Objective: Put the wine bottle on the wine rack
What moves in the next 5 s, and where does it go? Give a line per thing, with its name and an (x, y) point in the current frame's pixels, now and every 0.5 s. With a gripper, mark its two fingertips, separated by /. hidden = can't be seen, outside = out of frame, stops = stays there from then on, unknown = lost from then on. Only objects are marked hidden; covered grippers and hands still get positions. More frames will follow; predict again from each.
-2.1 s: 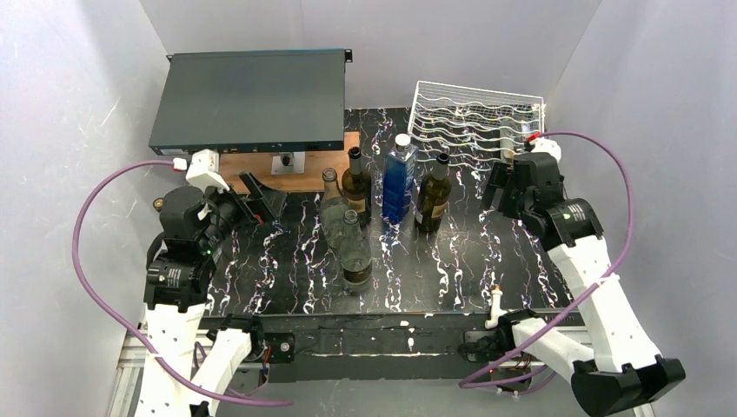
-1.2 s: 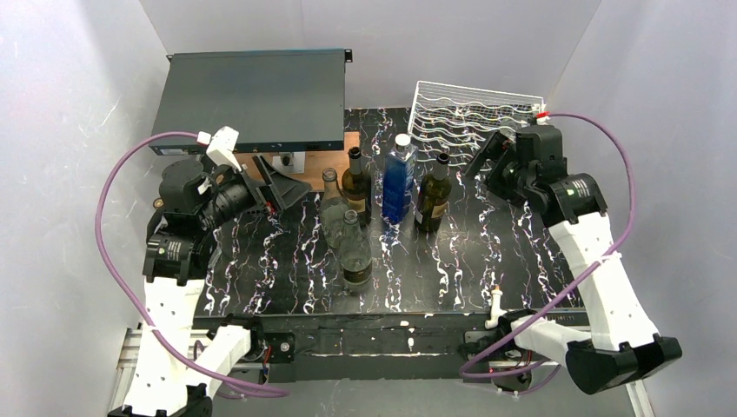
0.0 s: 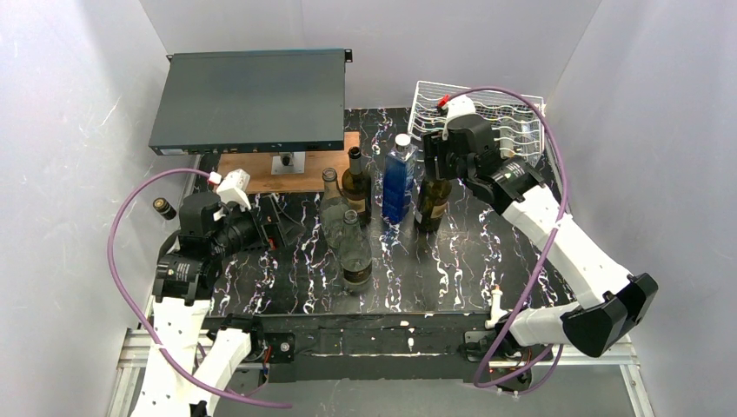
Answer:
dark wine bottle with tan label: (433, 198) (433, 198) (436, 201) (436, 203) (434, 212) (452, 228) (460, 234) (455, 233) (461, 240) (463, 250) (460, 255)
left gripper: (299, 233)/(280, 249) (302, 235)/(280, 253) (299, 239)/(280, 257) (299, 241)/(280, 259) (300, 243)/(281, 260) stops
right gripper: (427, 175)/(444, 177) (425, 176)/(442, 179) (428, 188)/(442, 195) (428, 199)/(435, 219) (420, 229)/(433, 242) (421, 251)/(434, 265) (413, 257)/(431, 285) (400, 256)/(423, 300) (408, 255)/(425, 290) (412, 267)/(438, 270) (421, 269)/(443, 287)

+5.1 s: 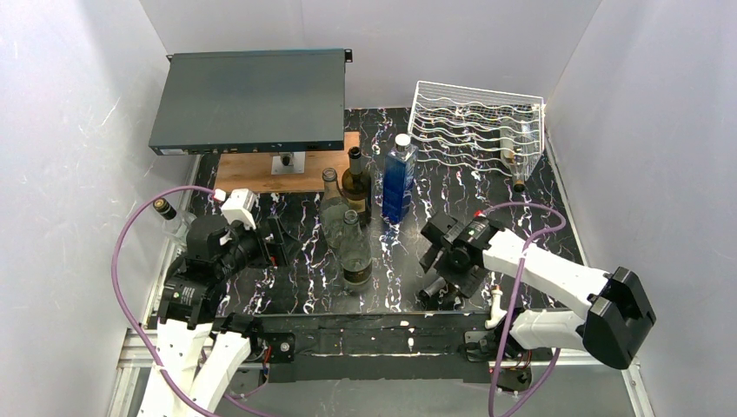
dark wine bottle with tan label: (459, 256) (459, 247) (459, 247) (457, 244) (452, 239) (450, 236) (459, 224) (469, 213) (476, 206) (482, 199) (484, 190)
right gripper: (423, 270)/(443, 290) (425, 276)/(447, 293) (425, 280)/(446, 292) (428, 279)/(448, 288) (432, 277)/(452, 282) (437, 269)/(456, 272) (446, 256)/(464, 260) (456, 249)/(474, 253) (465, 244)/(483, 247) (471, 237)/(490, 241) (472, 228)/(491, 232)

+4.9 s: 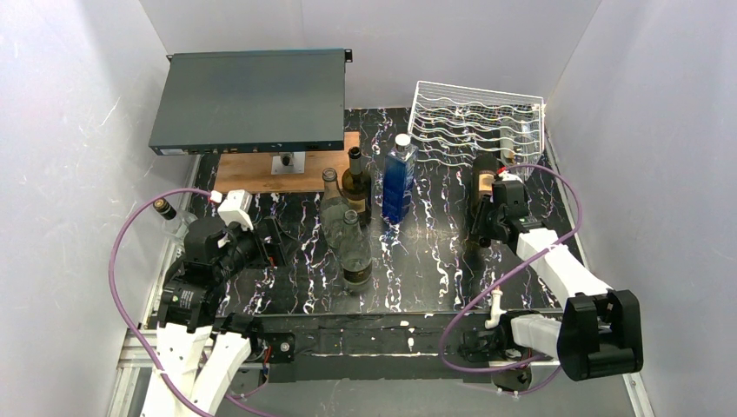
dark wine bottle with tan label: (484, 191) (484, 186) (484, 181) (484, 174) (485, 166) (485, 159) (485, 153) stops
right gripper: (472, 230)/(491, 234) (472, 222)/(491, 225) (472, 217)/(491, 221) (473, 211)/(492, 214) (473, 203)/(492, 206) (472, 196)/(492, 198) (473, 187)/(492, 190) (473, 180)/(492, 182) (472, 181)/(493, 183) (471, 186)/(495, 193) (449, 197)/(471, 207)

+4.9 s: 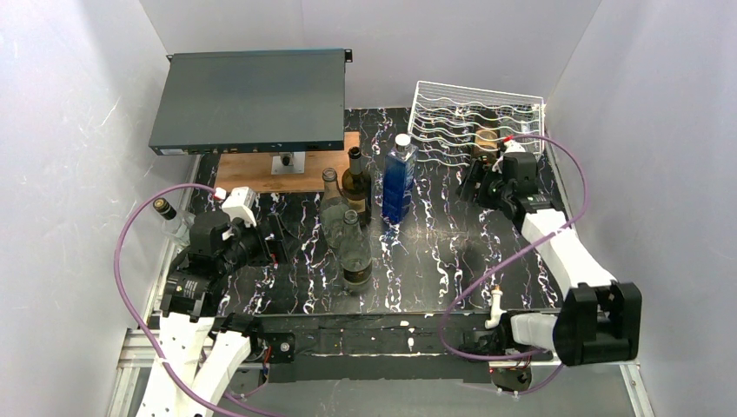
blue square glass bottle: (397, 182) (397, 182) (397, 182) (397, 182) (397, 182) (398, 182) (399, 181) (412, 164) (424, 160) (431, 167) (431, 176)
right gripper: (459, 194)/(483, 204) (417, 206)/(437, 216) (401, 154)/(420, 165) (395, 145)/(411, 152) (394, 148)/(409, 153) (394, 151)/(409, 155) (396, 152)/(411, 155) (405, 134)/(420, 137) (422, 138)/(437, 142) (440, 156)/(452, 166) (445, 176)/(455, 191)

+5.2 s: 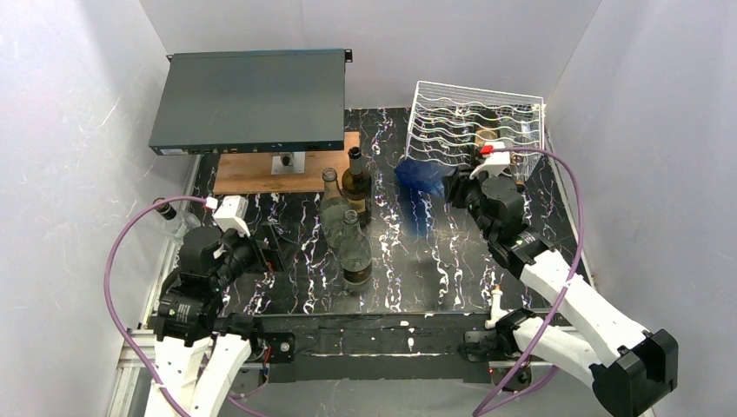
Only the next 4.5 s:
blue square glass bottle: (430, 179) (432, 192) (435, 201) (435, 203) (434, 203) (432, 204) (432, 206) (439, 206) (445, 201) (449, 189)
right gripper: (444, 183)/(454, 200) (440, 214)/(456, 223) (433, 225)/(454, 226) (426, 203)/(447, 200) (420, 199)/(443, 196) (419, 202)/(442, 199) (421, 206)/(444, 204) (428, 206)/(451, 206) (435, 201)/(458, 203) (438, 190)/(461, 192)

